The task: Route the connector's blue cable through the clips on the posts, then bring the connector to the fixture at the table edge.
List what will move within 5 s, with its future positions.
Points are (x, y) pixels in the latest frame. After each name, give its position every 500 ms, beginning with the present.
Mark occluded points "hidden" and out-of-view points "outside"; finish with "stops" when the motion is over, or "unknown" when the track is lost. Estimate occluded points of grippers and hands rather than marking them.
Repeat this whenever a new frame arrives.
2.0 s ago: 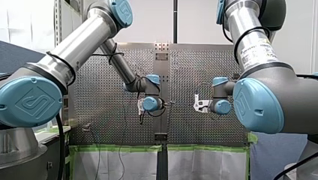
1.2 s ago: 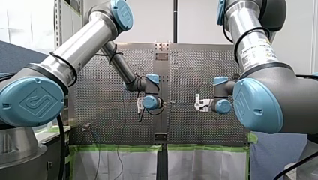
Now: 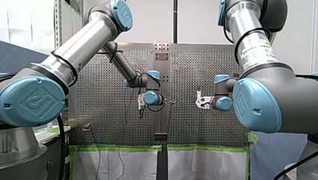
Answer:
robot's left gripper: (161, 100) (165, 103) (173, 105) (172, 105) (172, 102) (170, 104) (171, 104) (170, 104) (170, 101) (167, 94) (163, 86)

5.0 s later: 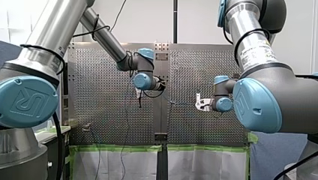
thin blue cable: (127, 118) (127, 116) (127, 114) (127, 112) (126, 109) (127, 107) (128, 103) (129, 102) (130, 100) stops
robot's left gripper: (163, 86) (159, 79) (155, 79) (150, 86) (145, 94) (140, 100) stops
robot's right gripper: (206, 104) (208, 104) (209, 104) (211, 93) (213, 81) (215, 68) (222, 67) (231, 69) (238, 73) stops

